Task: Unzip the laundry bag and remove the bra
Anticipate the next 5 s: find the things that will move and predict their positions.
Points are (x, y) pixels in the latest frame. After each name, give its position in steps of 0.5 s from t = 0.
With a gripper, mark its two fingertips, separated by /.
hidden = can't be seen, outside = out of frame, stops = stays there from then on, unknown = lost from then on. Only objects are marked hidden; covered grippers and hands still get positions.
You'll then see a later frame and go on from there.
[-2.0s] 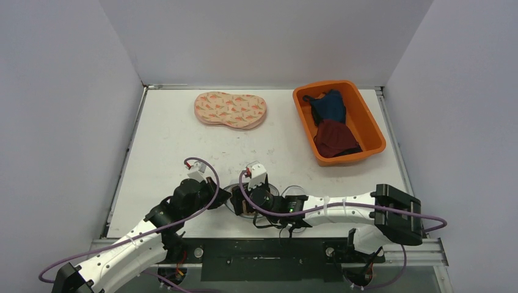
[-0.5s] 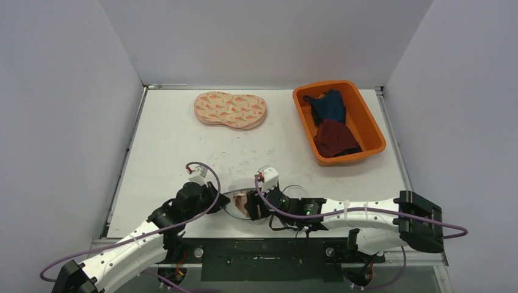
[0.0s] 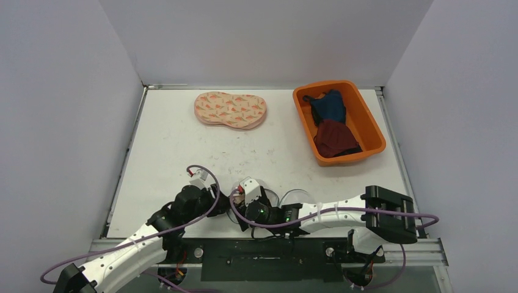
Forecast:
robot's left gripper: (228, 204)/(235, 203) (235, 209)/(237, 209) (231, 210)/(231, 210) (229, 210)/(229, 210) (230, 209)/(230, 209) (231, 209)/(231, 209) (231, 208)/(231, 208) (229, 210)/(229, 210) (238, 205)/(238, 205) (237, 201)/(237, 201) (237, 200)/(237, 200)
robot's right gripper: (237, 215)/(251, 205) (239, 214)/(253, 205) (243, 204)/(260, 197) (231, 207)/(248, 197) (226, 208)/(242, 198) (232, 204)/(245, 198) (239, 198)/(239, 198) (252, 193)/(253, 193) (243, 196)/(244, 195) (246, 180)/(246, 180) (247, 189)/(247, 189)

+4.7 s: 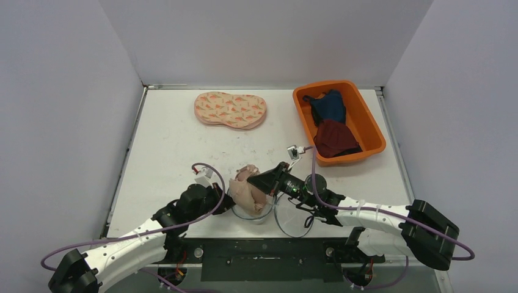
beige bra: (249, 190) (249, 198) (248, 201) (248, 202) (255, 190) (282, 141) hidden (355, 100) (347, 106) (340, 112) (337, 114)
robot's right gripper: (248, 178)/(249, 178) (243, 194)/(246, 193) (242, 195)/(250, 192) (237, 207)/(245, 203) (244, 202)/(245, 201) (277, 131)/(279, 130) (338, 74)/(340, 74) (345, 91)/(346, 91) (336, 96)/(337, 96) (321, 102)/(330, 102) (307, 86)/(329, 88)

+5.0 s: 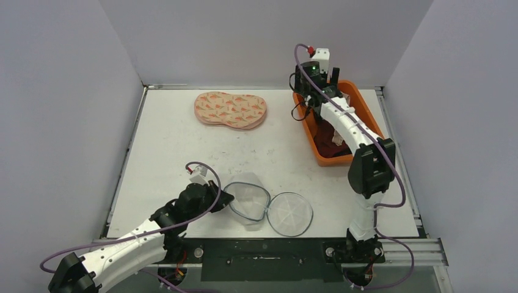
white mesh laundry bag: (268, 206) (265, 206) (265, 205) (265, 205) (265, 205) (263, 203) (262, 199) (261, 194) (264, 180) (262, 190) (263, 193)
robot's left gripper: (233, 197)/(233, 197) (232, 194)/(232, 194) (222, 189)/(231, 186) (218, 178)/(235, 178) (227, 183)/(229, 183) (226, 189)/(226, 189) (227, 190)/(227, 190) (230, 188)/(230, 188) (235, 188)/(235, 188) (230, 191)/(230, 191) (229, 197)/(229, 197)
robot's right gripper: (306, 84)/(329, 86) (294, 107)/(314, 110) (284, 180)/(303, 182) (297, 192)/(315, 200) (299, 195)/(316, 204) (300, 204)/(314, 211) (299, 206)/(299, 206) (299, 175)/(299, 175) (295, 160)/(295, 160) (296, 183)/(296, 183) (299, 192)/(307, 194)

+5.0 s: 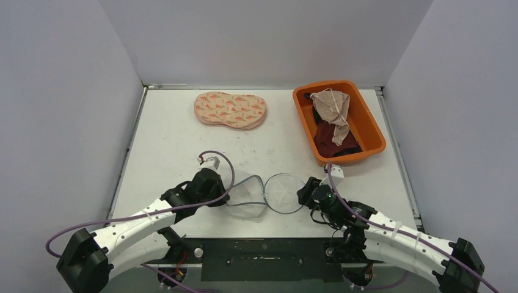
white mesh laundry bag: (263, 193) (263, 193) (265, 177) (267, 161) (269, 151) (271, 168) (275, 168) (275, 168) (273, 170) (269, 173) (264, 179)
robot's left gripper: (229, 197)/(229, 197) (230, 196)/(230, 196) (230, 196)/(230, 196) (230, 195)/(230, 195) (237, 169)/(237, 169) (239, 180)/(239, 180) (246, 174)/(246, 174) (234, 169)/(253, 165) (245, 164)/(259, 162) (240, 165)/(252, 161) (221, 185)/(236, 179)
robot's right gripper: (299, 192)/(308, 194) (299, 197)/(313, 201) (301, 185)/(309, 187) (300, 184)/(301, 184) (302, 116)/(302, 116) (299, 140)/(299, 140) (304, 139)/(304, 139) (296, 146)/(296, 146) (284, 145)/(285, 145) (267, 154)/(267, 154) (254, 168)/(254, 168)

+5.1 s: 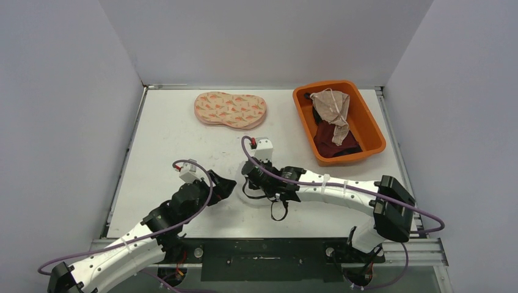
white mesh laundry bag: (263, 181) (261, 180) (259, 184) (256, 187) (254, 189) (251, 189) (249, 184) (254, 176) (255, 174) (256, 175) (260, 187)
robot's left gripper: (220, 188)/(235, 182) (221, 189)/(236, 183) (223, 184)/(239, 178) (230, 176)/(251, 175) (233, 181)/(253, 183) (244, 181)/(247, 181) (238, 181)/(238, 181) (242, 171)/(242, 171) (243, 172)/(243, 172) (241, 176)/(241, 176) (244, 190)/(244, 190)
robot's right gripper: (250, 176)/(251, 176) (242, 180)/(254, 178) (246, 168)/(265, 166) (282, 168)/(300, 170) (283, 175)/(301, 176) (283, 178)/(301, 179) (279, 186)/(295, 187) (277, 185)/(286, 187) (275, 178)/(279, 179) (274, 172)/(275, 172) (276, 189)/(278, 189)

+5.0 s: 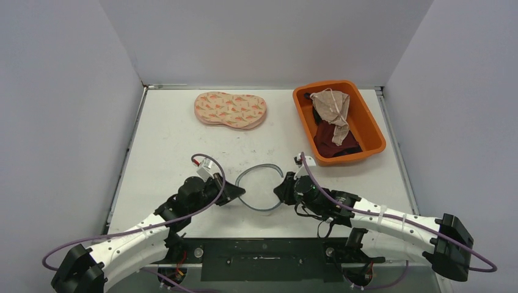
robot's left gripper: (244, 190)/(244, 190) (241, 192)/(241, 192) (241, 195)/(241, 195) (237, 191)/(237, 191) (236, 190)/(237, 190) (232, 193)/(237, 191) (230, 185)/(239, 183) (237, 180)/(244, 179) (232, 175)/(235, 174) (233, 177)/(236, 176) (227, 171)/(237, 167)
robot's right gripper: (276, 189)/(277, 189) (273, 192)/(274, 192) (272, 196)/(273, 196) (276, 194)/(290, 193) (260, 185)/(265, 184) (256, 193)/(259, 193) (255, 191)/(258, 191) (253, 191)/(256, 191) (251, 193)/(255, 193) (252, 194)/(257, 193) (257, 185)/(267, 183)

